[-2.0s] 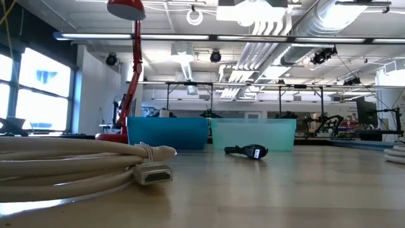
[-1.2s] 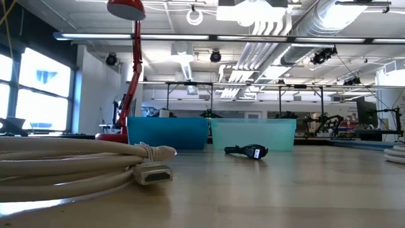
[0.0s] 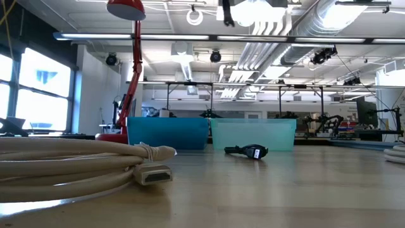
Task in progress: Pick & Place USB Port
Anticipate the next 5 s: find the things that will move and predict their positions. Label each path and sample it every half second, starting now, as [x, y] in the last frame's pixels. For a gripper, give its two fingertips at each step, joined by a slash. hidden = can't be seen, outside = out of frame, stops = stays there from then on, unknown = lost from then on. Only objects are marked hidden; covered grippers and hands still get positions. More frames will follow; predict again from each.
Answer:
short black cable: [227, 11] [243, 17] [259, 24] [266, 46] [259, 92] hidden hidden hidden hidden hidden hidden
robot's left gripper: outside [198, 12]/[195, 14] [195, 18]/[191, 23] [148, 70]/[139, 73] [128, 93]/[118, 97] [125, 100]/[114, 104] [127, 99]/[117, 103] [130, 98]/[120, 102] [134, 95]/[124, 98] [129, 96]/[118, 96] [128, 96]/[117, 96]
robot's right gripper: outside outside outside [236, 29]/[236, 30] [234, 87]/[235, 87] [237, 100]/[242, 103] [235, 54]/[236, 66] [324, 4]/[315, 35] outside outside outside

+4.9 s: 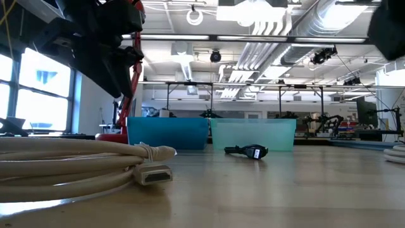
looped black cable: hidden hidden [368, 91] [271, 17] [257, 60] [251, 98] [251, 127] [252, 137] stops
robot's left gripper: [128, 96]/[117, 96] [128, 96]/[117, 96] [127, 97]/[116, 96] [118, 114]/[107, 115] [112, 121]/[100, 124] [117, 119]/[106, 122] [117, 119]/[106, 122] [117, 119]/[106, 122] [114, 120]/[102, 123] [113, 121]/[101, 123] [106, 124]/[94, 126]
robot's right gripper: outside outside outside [260, 23]/[260, 24] [244, 58]/[245, 59] [243, 105]/[243, 106] [240, 116]/[245, 119] [224, 74]/[231, 83] [215, 8]/[217, 26] [224, 98]/[233, 103] [245, 148]/[252, 146]

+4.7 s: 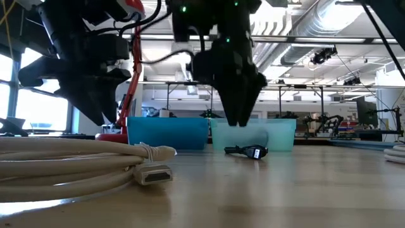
black cable with white label: [247, 151] [246, 151] [245, 150] [266, 89] [248, 80] [243, 118] [244, 139] stops
robot's left gripper: [112, 121]/[100, 124] [104, 124]/[92, 127] [104, 124]/[92, 127] [105, 124]/[93, 127] [107, 123]/[95, 126] [90, 136]/[75, 139] [88, 137]/[73, 140] [101, 133]/[88, 136] [104, 132]/[90, 135] [102, 132]/[89, 135] [107, 130]/[94, 133]
robot's right gripper: [237, 127]/[246, 127] [245, 155]/[250, 152] [252, 160]/[252, 160] [278, 90]/[278, 90] [234, 66]/[234, 66] [247, 117]/[249, 117] [234, 88]/[238, 91] [284, 27]/[286, 32] [331, 40]/[332, 50] outside outside

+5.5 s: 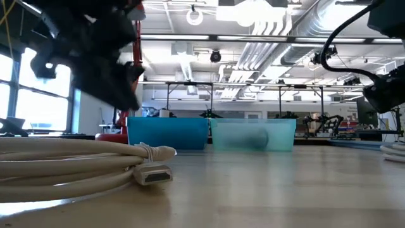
coiled white cable: [396, 153] [386, 146] [294, 33] [266, 11] [258, 11] [263, 10] [273, 10] [269, 10] [269, 11] [260, 21] [240, 41]
robot's left gripper: [135, 108]/[123, 109] [180, 23]/[169, 19] [183, 20]/[174, 26] outside outside outside outside outside outside outside [219, 10]/[219, 11]
robot's right gripper: outside outside [294, 4]/[293, 8] outside outside outside outside outside outside outside outside

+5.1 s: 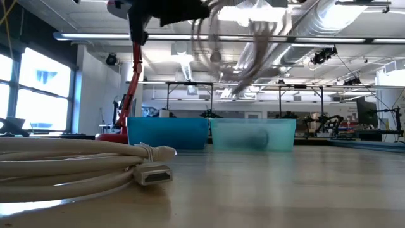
coiled white cable: [235, 46] [199, 67] [182, 100] [179, 124] stops
coiled white HDMI cable: [75, 168] [75, 168] [75, 168] [75, 168] [75, 168] [75, 168] [75, 168] [75, 168] [76, 167] [76, 166] [75, 151]
robot's left gripper: [210, 14]/[210, 15] [182, 26]/[181, 26] [182, 88]/[182, 89] [176, 116]/[175, 118] [179, 68]/[178, 74] [128, 63]/[111, 48] [113, 87]/[95, 72] [79, 108]/[47, 98] [52, 163]/[10, 154] [73, 180]/[64, 180] [106, 152]/[105, 152]
robot's right gripper: outside [281, 18]/[283, 23] [284, 23]/[286, 26] [284, 33]/[286, 34] [285, 65]/[287, 64] [283, 63]/[284, 63] [278, 54]/[279, 60] [283, 49]/[283, 56] [280, 41]/[280, 48] stops

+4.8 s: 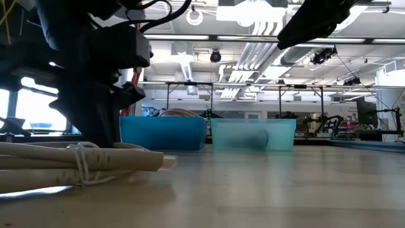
coiled white HDMI cable: [73, 165] [78, 131] [124, 60] [152, 46] [156, 80] [161, 102] [166, 111] [162, 117] [161, 120] stops
robot's left gripper: [100, 169]/[98, 170] [114, 116]/[113, 116] [146, 27]/[146, 27] [168, 14]/[168, 14] [172, 58]/[172, 58] [169, 95]/[169, 95] [174, 93]/[174, 94] [170, 110]/[170, 110] [176, 102]/[173, 103] [145, 75]/[129, 68] [60, 41]/[21, 22]
robot's right gripper: [280, 40]/[279, 47] [279, 40]/[279, 47] [281, 44]/[280, 49] [281, 45]/[281, 50] [282, 48]/[282, 53] [285, 68]/[285, 72] [283, 64]/[282, 68] [283, 62]/[282, 67] [281, 58]/[280, 65] [283, 59]/[281, 66] [285, 59]/[282, 66]

